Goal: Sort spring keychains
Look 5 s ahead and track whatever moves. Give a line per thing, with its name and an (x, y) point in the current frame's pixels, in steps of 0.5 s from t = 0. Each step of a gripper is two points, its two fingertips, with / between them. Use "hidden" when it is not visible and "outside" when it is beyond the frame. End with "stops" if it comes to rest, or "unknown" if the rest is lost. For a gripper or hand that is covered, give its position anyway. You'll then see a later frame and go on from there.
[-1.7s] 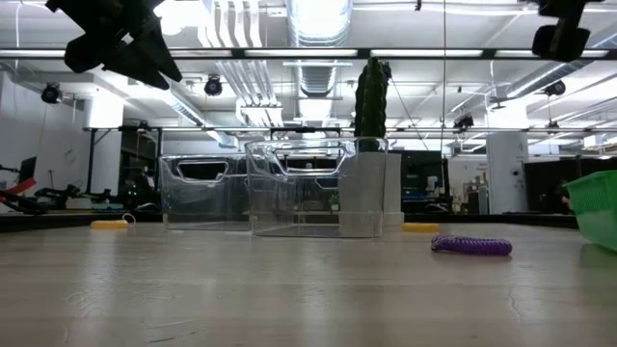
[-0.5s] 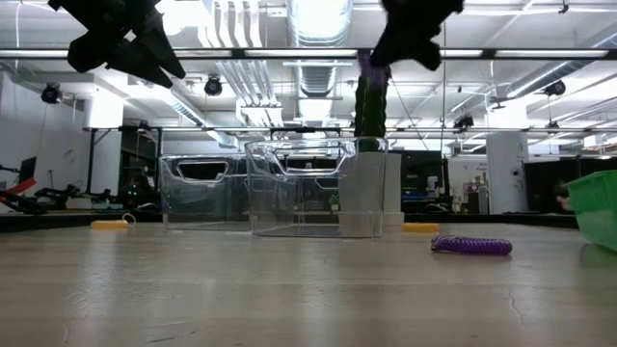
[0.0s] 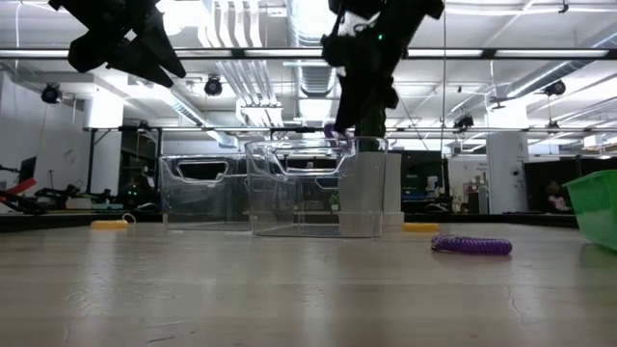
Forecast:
purple spring keychain: (336, 135) (338, 155) (340, 184) (338, 219) (335, 226) stops
robot's right gripper: (338, 130)/(339, 130) (344, 166)/(344, 166) (342, 166)/(345, 166) (359, 139)/(360, 144) (449, 62)/(441, 70) (479, 104)/(465, 116) (504, 173)/(477, 185) (476, 192)/(455, 200) (487, 195)/(461, 204) (496, 207)/(467, 216) (505, 242)/(477, 246)

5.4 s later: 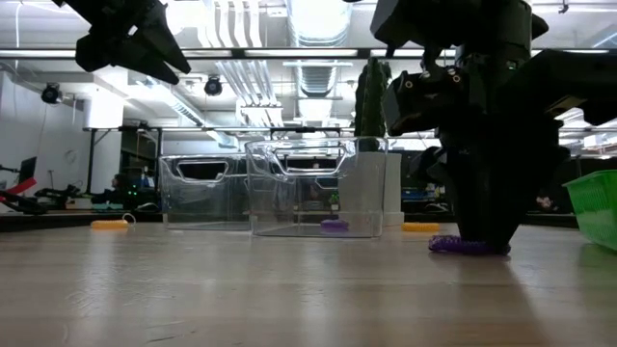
purple spring keychain: (469, 246) (451, 243) (434, 162) hidden hidden hidden hidden (309, 103) (317, 143) (328, 174) (332, 188)
robot's right gripper: (493, 256)/(476, 257) (465, 245)/(464, 245) outside outside outside (327, 1)/(327, 2) (315, 49)/(315, 48) (306, 101)/(306, 101) (323, 142)/(323, 142) (329, 170)/(329, 170) (334, 182)/(334, 182)

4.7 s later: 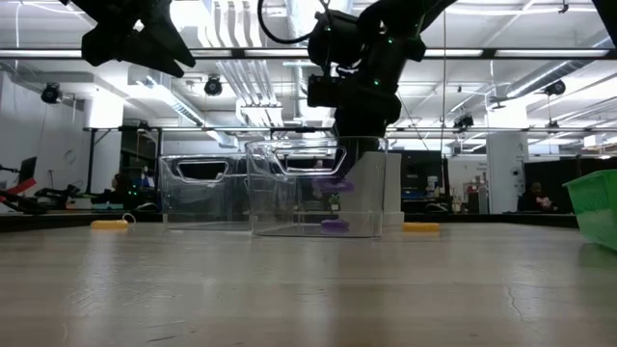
purple spring keychain: (333, 186) (332, 190) (336, 220) (336, 226) stops
robot's right gripper: (334, 179)/(334, 179) (334, 182)/(334, 183) (333, 157)/(332, 160) (467, 52)/(457, 66) outside outside outside outside stops

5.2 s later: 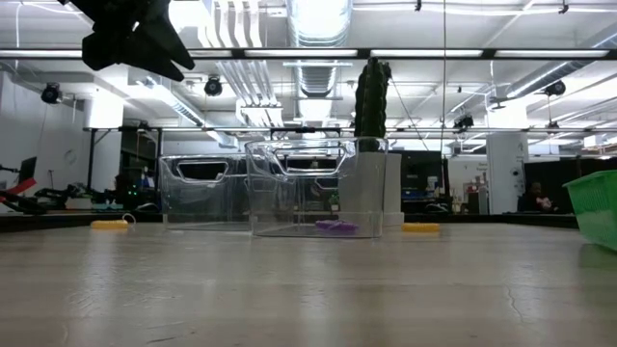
purple spring keychain: hidden hidden hidden hidden (331, 77) (330, 150) (331, 188) (327, 194) (318, 206) (309, 219) (306, 224)
robot's right gripper: outside outside outside outside (312, 80)/(313, 80) (314, 141)/(315, 141) (315, 186)/(316, 186) (311, 184)/(319, 185) (314, 159)/(324, 161) (407, 125)/(410, 125) (422, 155)/(430, 157)

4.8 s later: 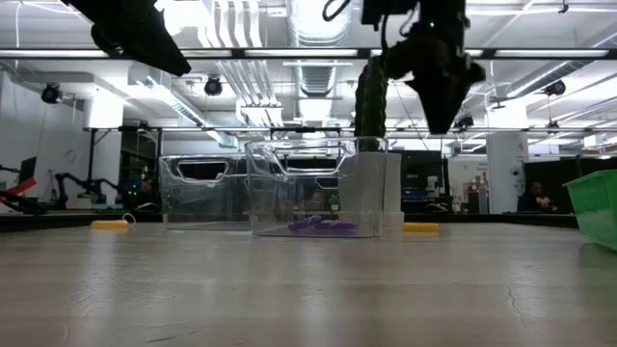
purple spring keychain: (335, 226) (335, 226) (335, 226) (335, 226) (335, 226) (339, 223) (344, 220) (352, 218) (353, 223) stops
purple spring keychain: (336, 226) (336, 226) (336, 226) (336, 226) (336, 226) (341, 223) (346, 220) (354, 219) (355, 224) stops
purple spring keychain: (306, 224) (306, 224) (306, 224) (306, 224) (306, 224) (316, 219) (330, 214) (347, 213) (350, 220) stops
yellow spring keychain: (420, 227) (420, 227) (420, 227) (420, 227) (420, 227) (425, 227) (432, 227) (434, 227) (426, 227) (424, 227) (435, 227)
clear plastic bin: (316, 187) (316, 187) (316, 187) (316, 187) (316, 187) (323, 182) (332, 175) (336, 171) (323, 182) (318, 188) (319, 186)
robot's right gripper: (439, 134)/(444, 133) (429, 177)/(440, 179) (431, 213)/(442, 213) (425, 219)/(436, 219) (432, 224)/(444, 223) (432, 225)/(443, 225) (437, 229)/(449, 229) (437, 228)/(449, 228) (426, 225)/(438, 226) (423, 220)/(435, 220) (447, 235)/(460, 235)

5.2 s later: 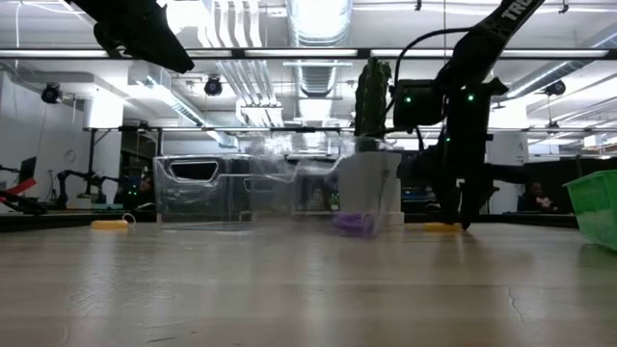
yellow spring keychain: (443, 227) (446, 227) (454, 227) (439, 182) (408, 107) (377, 32) hidden hidden (257, 1) hidden hidden
robot's left gripper: (182, 65)/(190, 63) (182, 65)/(190, 63) (182, 65)/(190, 63) (183, 65)/(190, 63) (183, 65)/(190, 63) (194, 53)/(202, 47) outside outside outside outside outside
robot's right gripper: (450, 230)/(462, 230) (457, 229)/(470, 229) (469, 232)/(482, 231) (477, 233)/(478, 233) (458, 183)/(459, 183) (385, 31)/(385, 32) (325, 1)/(325, 1) outside (254, 3)/(254, 4) outside outside

